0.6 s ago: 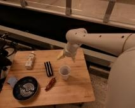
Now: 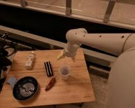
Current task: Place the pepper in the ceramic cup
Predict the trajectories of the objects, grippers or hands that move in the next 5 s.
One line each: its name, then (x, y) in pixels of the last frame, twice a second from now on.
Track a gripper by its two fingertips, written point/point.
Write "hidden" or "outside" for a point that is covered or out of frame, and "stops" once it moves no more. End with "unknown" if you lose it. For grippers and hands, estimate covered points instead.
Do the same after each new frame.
robot's right gripper: (58, 60)/(73, 62) (58, 60)/(73, 62) (58, 60)/(73, 62) (58, 60)/(73, 62) (58, 62)/(73, 64) (58, 64)/(73, 65) (57, 65)/(72, 66) (56, 66)/(71, 67) (55, 67)/(71, 68) (55, 68)/(70, 68) (52, 70)/(68, 70)

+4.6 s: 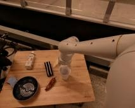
robot's right gripper: (55, 68)/(70, 68) (52, 71)/(68, 70) (49, 77)/(65, 75) (48, 78)/(64, 75) (47, 79)/(63, 76) (46, 80)/(62, 77) (45, 82)/(61, 79) (44, 84)/(60, 81) (44, 85)/(59, 82) stops

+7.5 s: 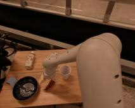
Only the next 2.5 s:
robot's right gripper: (40, 84)/(55, 82) (40, 85)/(54, 82) (40, 85)/(55, 82) (41, 83)/(56, 81) (43, 83)/(57, 81) (44, 83)/(54, 82)

